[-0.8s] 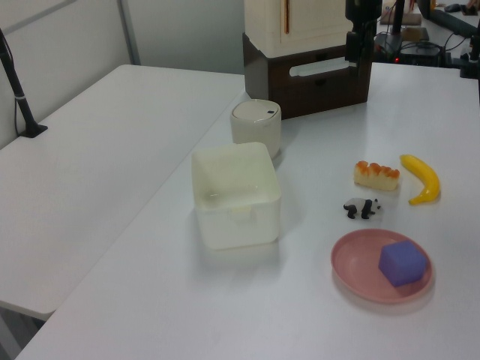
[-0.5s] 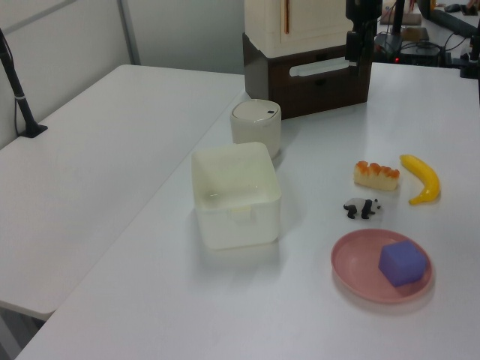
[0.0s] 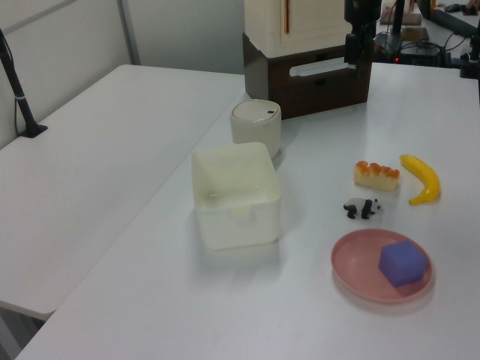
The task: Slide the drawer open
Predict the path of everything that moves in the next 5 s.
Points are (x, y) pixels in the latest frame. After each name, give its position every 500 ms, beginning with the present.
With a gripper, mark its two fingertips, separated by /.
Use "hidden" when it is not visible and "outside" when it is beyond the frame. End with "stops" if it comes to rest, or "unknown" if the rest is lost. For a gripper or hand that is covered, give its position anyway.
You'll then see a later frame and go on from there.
gripper: (364, 59)/(353, 75) (359, 60)/(359, 75) (341, 62)/(348, 76) (330, 64)/(339, 81) (327, 63)/(335, 81) (324, 66)/(331, 82) (323, 69)/(328, 82) (324, 71)/(326, 74) (324, 72)/(325, 75) (326, 74)/(327, 76) (331, 79)/(332, 82)

